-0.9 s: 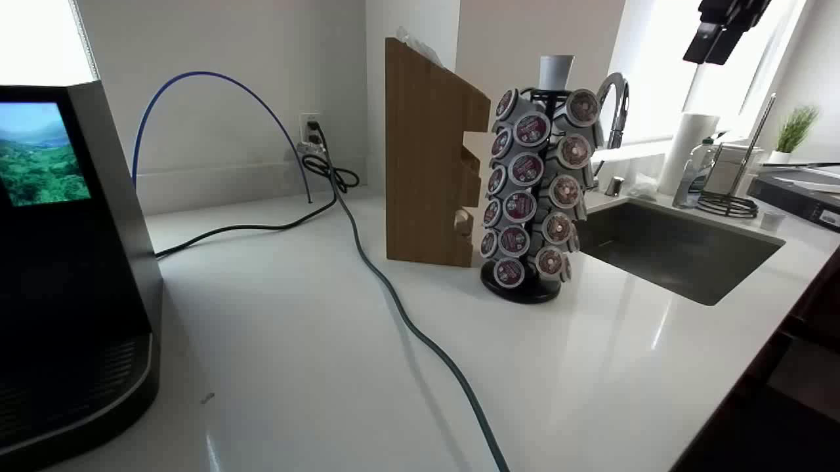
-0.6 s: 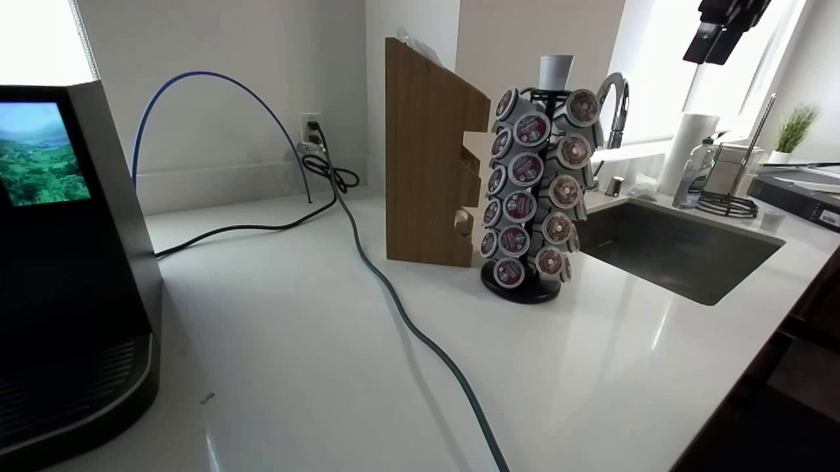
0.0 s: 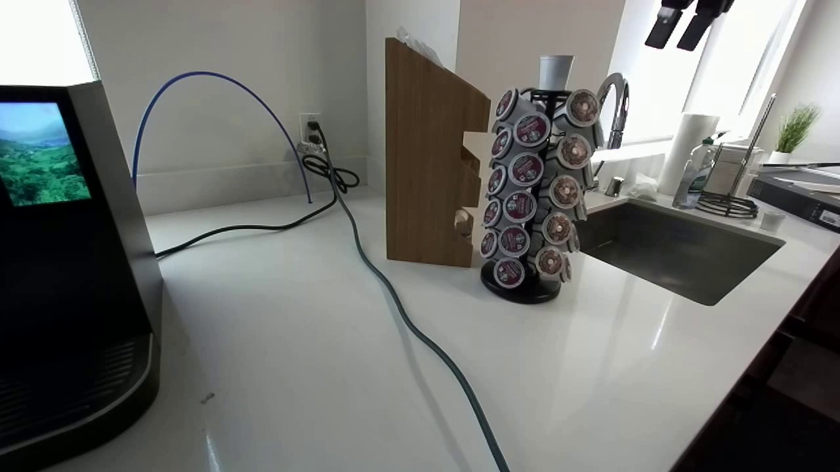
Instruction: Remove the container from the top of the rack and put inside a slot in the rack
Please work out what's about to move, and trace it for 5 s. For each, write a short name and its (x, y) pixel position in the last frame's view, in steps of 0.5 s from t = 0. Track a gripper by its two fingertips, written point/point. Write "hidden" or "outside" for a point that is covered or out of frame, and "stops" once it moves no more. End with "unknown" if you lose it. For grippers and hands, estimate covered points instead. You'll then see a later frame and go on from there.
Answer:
white coffee pod: (555, 72) (555, 72) (555, 72) (555, 72) (555, 72) (568, 67) (608, 51) (648, 35) (651, 34) (644, 35) (645, 47)
gripper: (683, 50)/(654, 50) (636, 48)/(600, 48) (605, 48)/(567, 47) (584, 58)/(551, 57) (572, 59)/(541, 58) (564, 61)/(542, 61) (586, 26)/(563, 22) (674, 25)/(652, 11) (659, 41)/(642, 16) (654, 44)/(637, 18) (659, 56)/(642, 30)

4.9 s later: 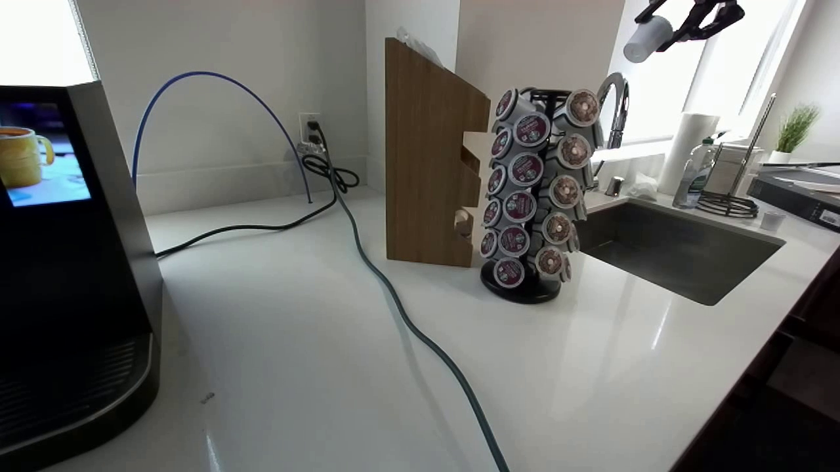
white coffee pod: (647, 39) (640, 70) (629, 90) (614, 94) (609, 98) (605, 100) (600, 101) (595, 104) (589, 106) hidden hidden
gripper: (658, 51)/(640, 25) (656, 79)/(639, 53) (638, 108)/(621, 82) (623, 109)/(608, 82) (618, 114)/(603, 87) (613, 114)/(600, 88) (608, 117)/(595, 89) (604, 120)/(591, 93) (595, 122)/(582, 94) (602, 131)/(579, 82) (659, 92)/(631, 39)

